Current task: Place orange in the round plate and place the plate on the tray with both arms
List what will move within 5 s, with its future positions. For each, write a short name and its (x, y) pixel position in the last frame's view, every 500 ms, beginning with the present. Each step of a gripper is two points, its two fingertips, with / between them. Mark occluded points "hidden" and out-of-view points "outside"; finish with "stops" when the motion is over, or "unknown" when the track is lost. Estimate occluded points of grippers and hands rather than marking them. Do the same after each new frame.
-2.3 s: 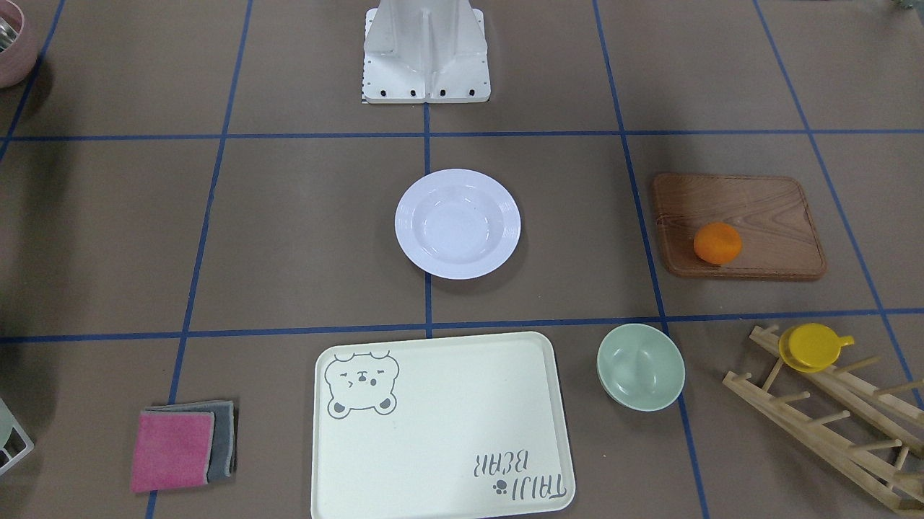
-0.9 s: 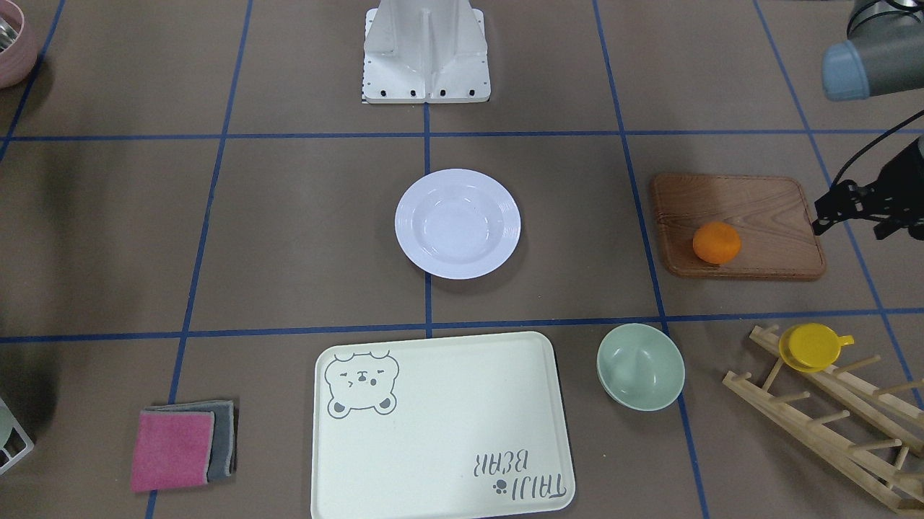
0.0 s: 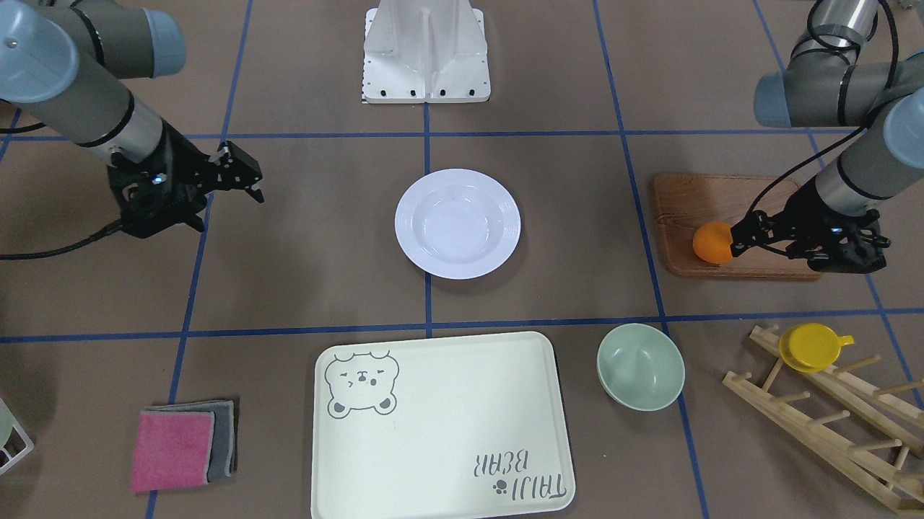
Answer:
orange: (718, 244) (718, 244) (718, 244) (717, 243) (708, 239) (671, 231) (589, 217) (507, 203) (458, 210) (446, 226) (445, 222)
robot's left gripper: (788, 254)/(736, 252) (770, 262)/(721, 261) (753, 257)/(706, 257) (741, 250)/(696, 250) (722, 245)/(683, 245) (702, 233)/(665, 233) (594, 215)/(554, 220) (501, 203)/(461, 208) (484, 198)/(443, 202) (510, 190)/(460, 192) (632, 191)/(577, 188)
robot's right gripper: (256, 201)/(201, 228) (315, 207)/(268, 235) (332, 201)/(286, 229) (335, 197)/(289, 226) (338, 195)/(292, 224) (341, 194)/(295, 223) (347, 193)/(302, 220) (376, 188)/(333, 213) (384, 190)/(343, 214) (400, 185)/(359, 209) (414, 180)/(377, 204)

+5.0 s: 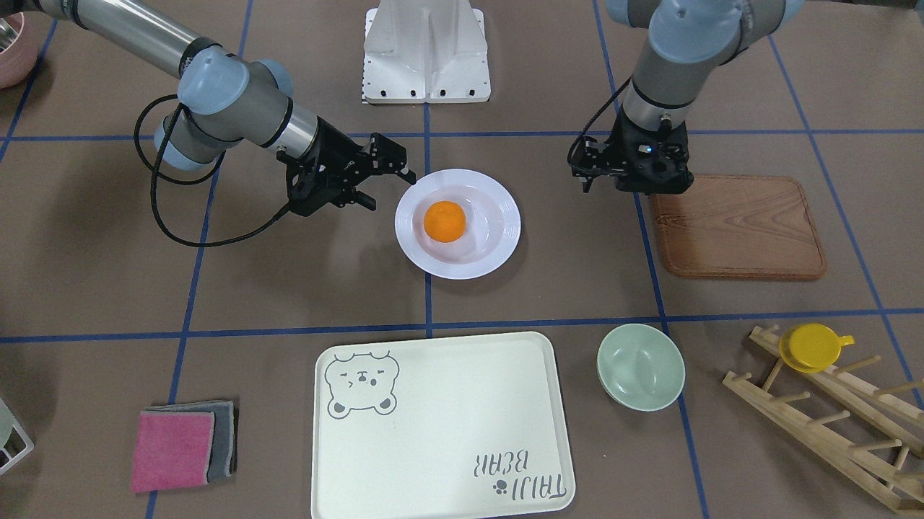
orange: (445, 222) (445, 222) (445, 222) (445, 222) (445, 222) (458, 223) (472, 223) (479, 230) (482, 240) (486, 250) (477, 298)
white round plate: (458, 223) (458, 223) (458, 223) (458, 223) (458, 223) (466, 222) (475, 221) (474, 227) (467, 238) (461, 248) (451, 293)
robot's left gripper: (642, 193)/(586, 190) (725, 211)/(665, 207) (735, 214)/(675, 210) (736, 215)/(676, 211) (736, 215)/(676, 211) (737, 215)/(677, 212) (742, 216)/(682, 213) (745, 217)/(684, 214) (748, 217)/(687, 214) (790, 228)/(725, 223) (822, 238)/(754, 232)
robot's right gripper: (413, 181)/(376, 205) (408, 195)/(377, 219) (415, 198)/(389, 216) (415, 198)/(391, 216) (423, 202)/(398, 219) (430, 202)/(409, 217) (428, 203)/(422, 208) (429, 196)/(427, 198) (429, 191)/(427, 192) (412, 209)/(411, 210) (375, 276)/(374, 276)

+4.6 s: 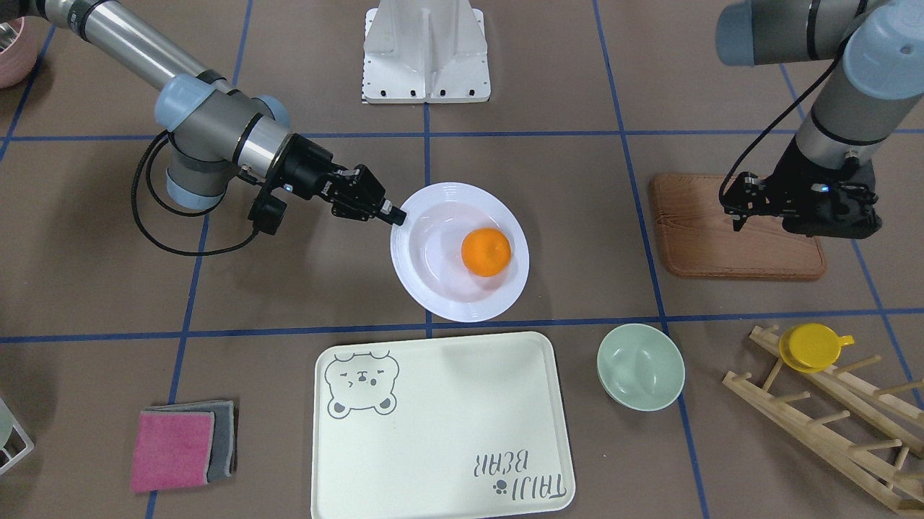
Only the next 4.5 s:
orange: (487, 252) (474, 312) (461, 371) (452, 405) (449, 400) (447, 395) (440, 403) (432, 414) stops
white round plate: (459, 251) (448, 305) (437, 359) (430, 392) stops
robot's left gripper: (804, 232)/(737, 227) (826, 240)/(758, 233) (831, 242)/(763, 236) (831, 243)/(763, 236) (832, 243)/(763, 236) (833, 242)/(764, 236) (835, 242)/(766, 236) (839, 239)/(771, 231) (923, 209)/(856, 197) outside
robot's right gripper: (405, 220)/(404, 221) (368, 292)/(367, 292) (366, 333)/(364, 333) (400, 341)/(399, 341) (402, 347)/(399, 346) (399, 352)/(373, 347) (393, 293)/(350, 292) (313, 254)/(257, 255) (155, 255)/(91, 260) (23, 233)/outside

